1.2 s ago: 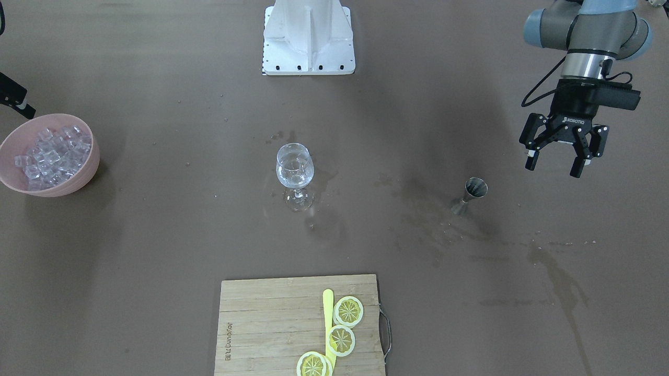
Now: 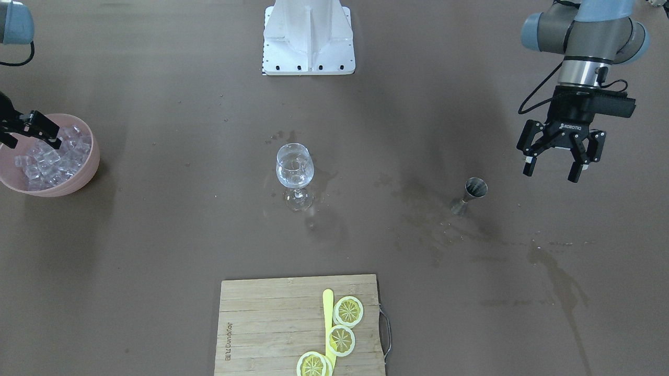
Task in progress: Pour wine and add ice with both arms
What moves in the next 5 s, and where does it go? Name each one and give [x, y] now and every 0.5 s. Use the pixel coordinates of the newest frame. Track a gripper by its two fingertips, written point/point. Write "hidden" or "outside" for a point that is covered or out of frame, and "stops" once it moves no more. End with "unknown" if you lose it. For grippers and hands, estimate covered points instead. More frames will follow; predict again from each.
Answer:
robot's right gripper: [59, 148]/[18, 147] [68, 155]/[28, 154] [69, 158]/[29, 157] [70, 159]/[35, 158] [68, 160]/[39, 159] [68, 160]/[43, 159] [68, 160]/[42, 160] [68, 160]/[42, 159] [67, 160]/[44, 160] [65, 161]/[53, 161] [53, 151]/[42, 151]

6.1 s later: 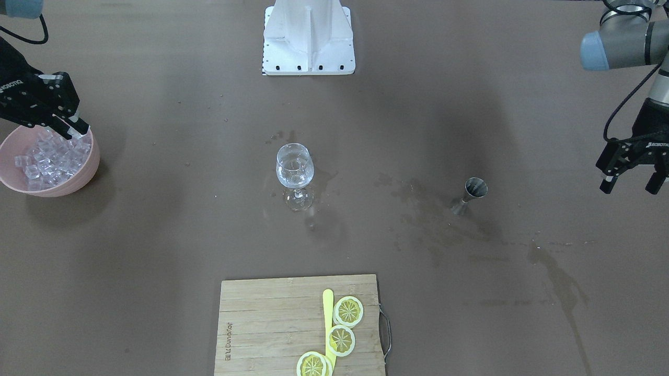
clear ice cube: [77, 132] [150, 127] [210, 127] [246, 138] [282, 149] [290, 156] [293, 163] [295, 170] stops
robot's left gripper: [649, 192]/[606, 192] [666, 199]/[624, 203] outside/[635, 212] outside/[651, 201] outside outside outside outside outside outside outside
robot's right gripper: [90, 133]/[78, 137] [152, 129]/[139, 134] [228, 126]/[215, 131] [266, 137]/[253, 141] [295, 153]/[283, 157] [301, 152]/[289, 157] [299, 149]/[279, 156] [289, 136]/[245, 149] [174, 148]/[120, 162] [49, 162]/outside outside

